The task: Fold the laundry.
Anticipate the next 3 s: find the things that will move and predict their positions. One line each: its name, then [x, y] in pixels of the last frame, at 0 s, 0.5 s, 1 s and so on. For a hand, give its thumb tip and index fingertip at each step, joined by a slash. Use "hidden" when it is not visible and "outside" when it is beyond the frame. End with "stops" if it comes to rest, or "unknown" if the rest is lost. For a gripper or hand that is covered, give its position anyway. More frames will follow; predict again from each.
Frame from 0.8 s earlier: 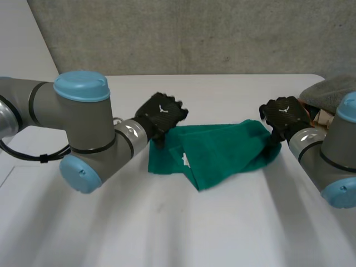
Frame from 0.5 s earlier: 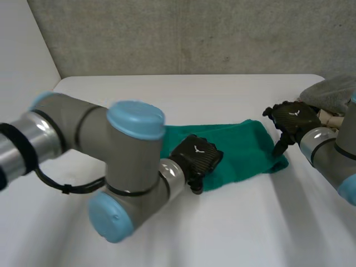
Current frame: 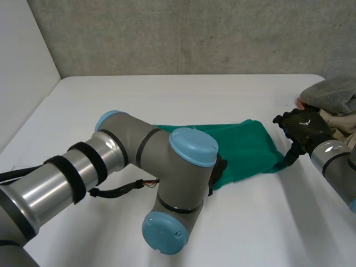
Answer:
green towel: [215, 153] [197, 136] [200, 145] [202, 145] [233, 155] [224, 155] [217, 155]
left black-gloved robot hand: [209, 194]/[222, 174] [174, 96]/[181, 85] [162, 143]/[168, 133] [167, 138]/[175, 123] [159, 174]/[181, 131] [170, 142]/[190, 94] [179, 117]/[196, 65]
right black-gloved robot hand: [285, 164]/[274, 121] [282, 160]/[270, 116] [249, 160]/[239, 123] [248, 156]/[244, 144] [287, 162]/[284, 148] [259, 138]/[254, 102] [237, 119]/[230, 65]

